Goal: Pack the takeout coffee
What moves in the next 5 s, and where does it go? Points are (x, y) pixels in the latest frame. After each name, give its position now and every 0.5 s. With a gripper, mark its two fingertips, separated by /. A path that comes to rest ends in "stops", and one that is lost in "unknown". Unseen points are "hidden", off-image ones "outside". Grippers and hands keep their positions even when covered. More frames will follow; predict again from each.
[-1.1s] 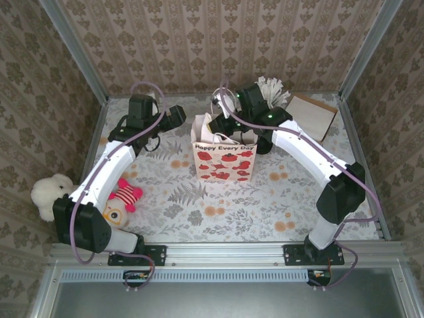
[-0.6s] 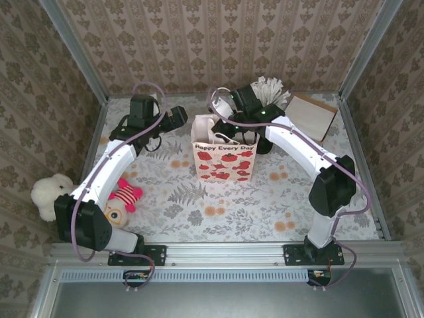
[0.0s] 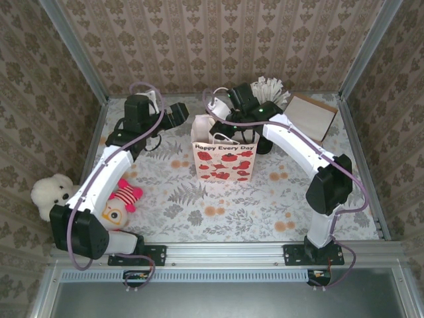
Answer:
paper bag with red prints: (225, 147) (225, 147) (225, 147) (225, 147) (225, 147) (225, 148) (226, 150) (222, 148) (215, 145) (208, 142) (205, 142)
white paper napkin: (218, 137) (220, 136) (216, 140) (213, 140) (212, 139) (212, 142) (214, 145) (211, 143) (205, 138) (200, 134) (197, 133)
robot's left gripper: (165, 117)/(184, 109) (169, 113)/(189, 110) (180, 115)/(198, 114) (182, 119)/(200, 118) (185, 120)/(202, 120) (185, 122)/(202, 122) (185, 123)/(200, 124) (187, 122)/(197, 123) (191, 124)/(195, 124) (184, 113)/(190, 113) (173, 107)/(188, 107)
robot's right gripper: (211, 132)/(214, 128) (217, 126)/(217, 125) (216, 137)/(216, 137) (210, 140)/(214, 136) (216, 135)/(226, 123) (226, 132)/(246, 115) (242, 127)/(267, 123) (245, 130)/(261, 131) (240, 133)/(251, 132) (225, 130)/(236, 130) (229, 123)/(251, 121)

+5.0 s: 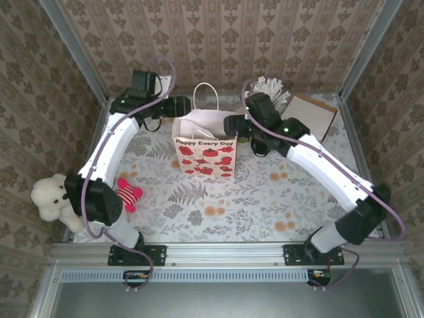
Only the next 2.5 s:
robot's left gripper: (174, 107)/(189, 107) (121, 123)/(145, 114) (111, 149)/(134, 141) (122, 147)/(145, 144) (126, 156)/(149, 155) (128, 150)/(151, 149)
robot's right gripper: (229, 123)/(250, 121) (289, 113)/(315, 123) (321, 152)/(343, 166) (297, 146)/(320, 152) (280, 151)/(303, 150) (284, 147)/(307, 147)

